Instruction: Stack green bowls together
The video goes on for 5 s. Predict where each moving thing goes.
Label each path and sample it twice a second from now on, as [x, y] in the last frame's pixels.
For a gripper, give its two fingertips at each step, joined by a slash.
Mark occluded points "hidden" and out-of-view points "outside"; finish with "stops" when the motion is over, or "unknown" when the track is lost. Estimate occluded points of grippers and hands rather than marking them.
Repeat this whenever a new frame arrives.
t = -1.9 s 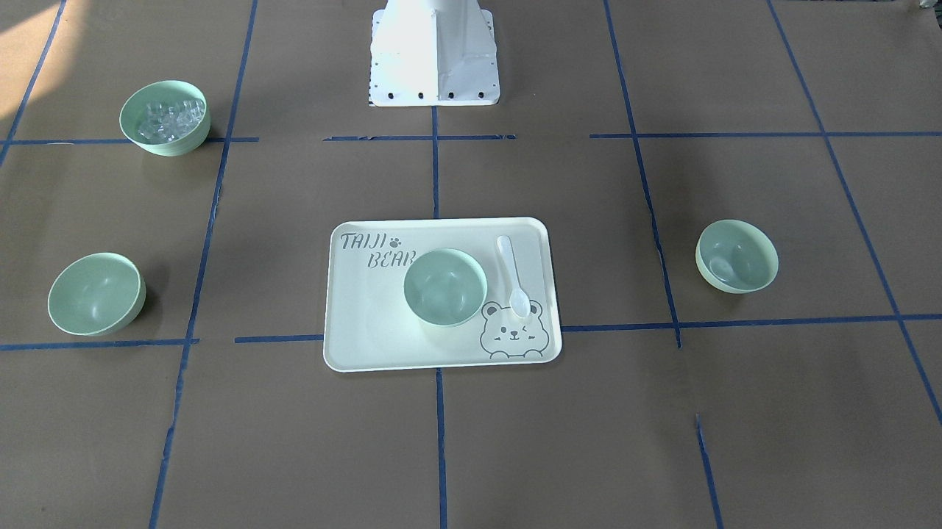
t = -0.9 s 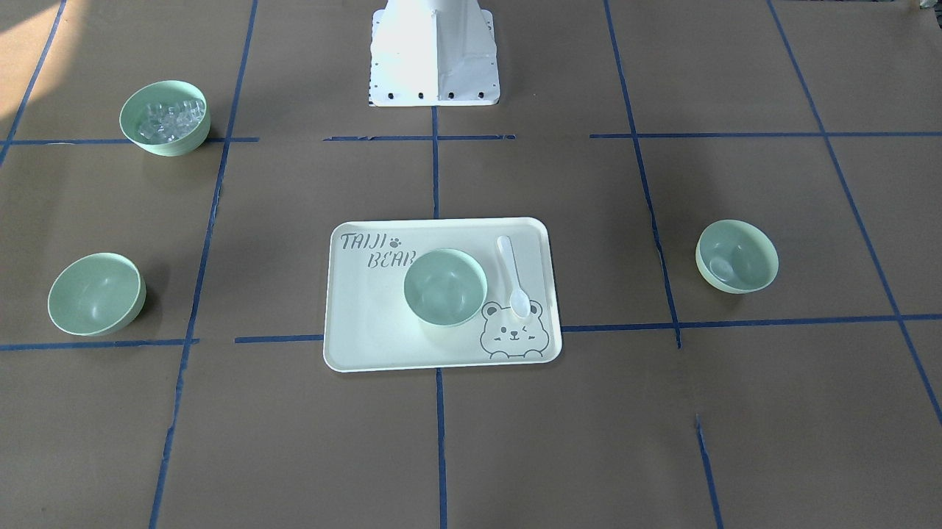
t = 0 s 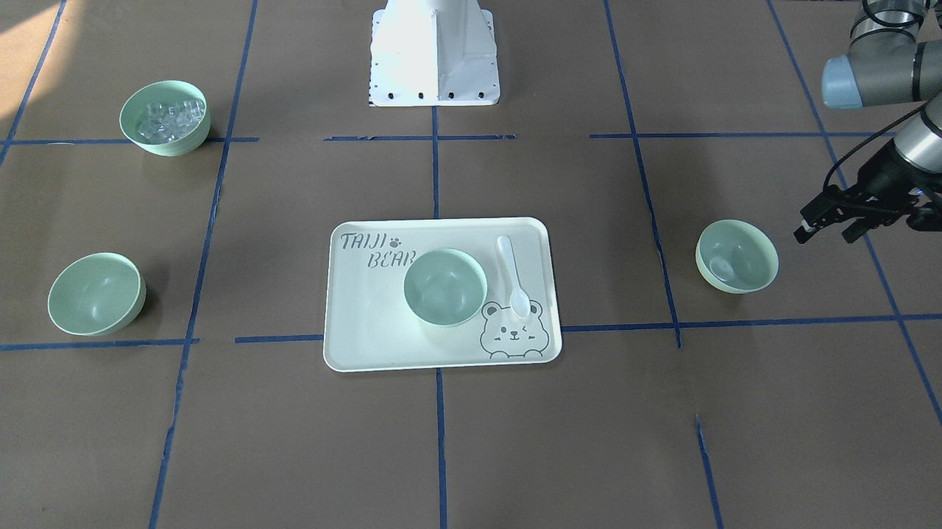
empty green bowl: [736, 256] [737, 255] [740, 252] [743, 249] [711, 251] [640, 261] [570, 270] [523, 276] [499, 278] [477, 280] [455, 281]
robot's left gripper: [845, 240]/[799, 240] [797, 244]/[753, 248] [784, 252]/[745, 256] [760, 256]/[756, 256] [798, 241]/[796, 242] [736, 261]/[734, 262] [590, 258]/[588, 259] [535, 257]/[533, 259] [519, 262]/[518, 264] [509, 261]/[507, 262] [485, 264]/[483, 266]
robot's right gripper: outside outside outside outside outside outside [17, 279]/outside [67, 297]/[12, 299] [93, 296]/[45, 299] [82, 296]/[73, 297] [65, 295]/[62, 296]

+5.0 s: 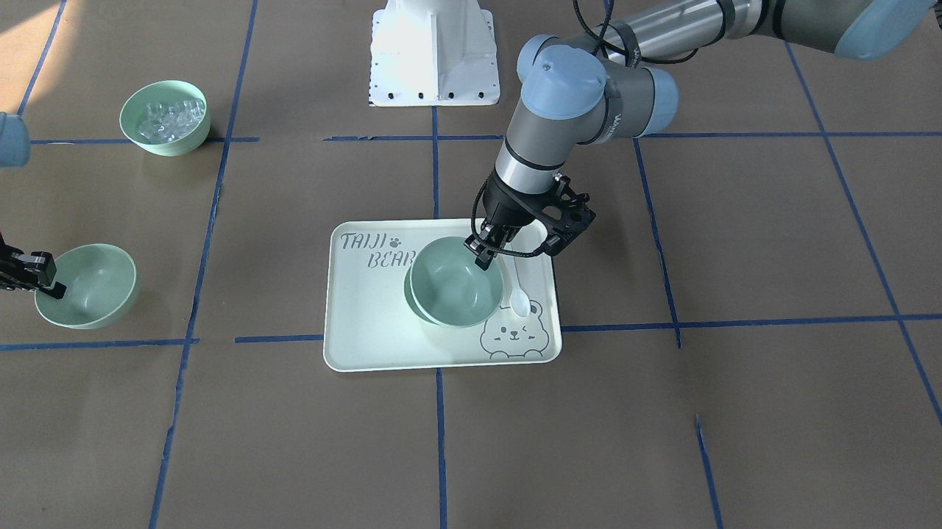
empty green bowl: [87, 285] [81, 288] [75, 292] [76, 292] [150, 281] [245, 270] [338, 267] [430, 263] [439, 260] [442, 270] [443, 279]
robot's left gripper: [485, 264]/[483, 266] [483, 263]/[481, 264] [473, 253]/[471, 255] [485, 250]/[471, 261] [524, 236]/[484, 258] [626, 242]/[574, 260] [747, 251]/[686, 263] [831, 251]/[767, 259] [847, 252]/[782, 258] [874, 251]/[808, 256] [909, 246]/[841, 251]
robot's right gripper: [65, 295]/[62, 296] [57, 299]/[54, 299] [54, 302]/[52, 302] [55, 302]/[53, 302] [82, 296]/[79, 297] [249, 272]/[246, 272] [364, 268]/[361, 268] [396, 265]/[393, 265] [404, 261]/[401, 261] [410, 261]/[400, 261] [414, 261]/[361, 260]

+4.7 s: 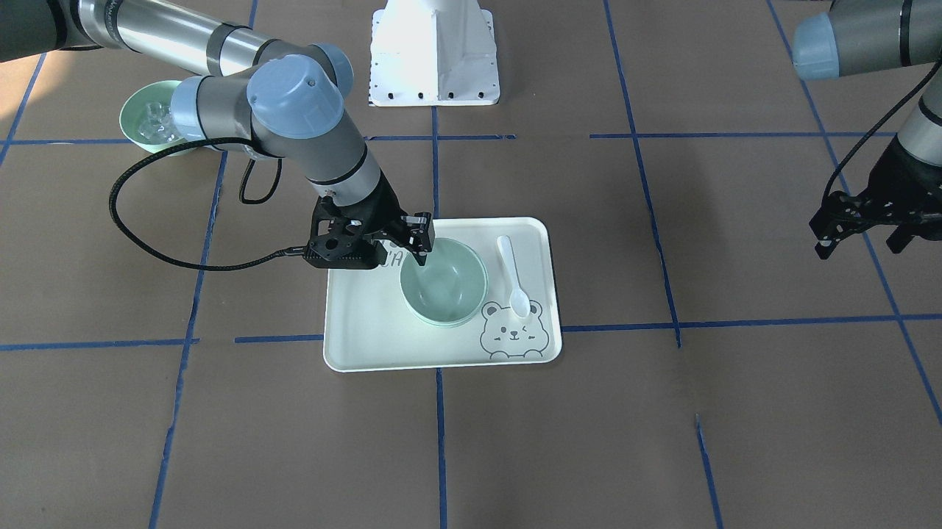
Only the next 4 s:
robot's left gripper: [888, 250]/[821, 255] [920, 241]/[853, 243] outside/[908, 221] outside outside stops
robot's right gripper: [421, 260]/[388, 260] [366, 264]/[310, 264] [191, 241]/[126, 249] outside outside outside stops

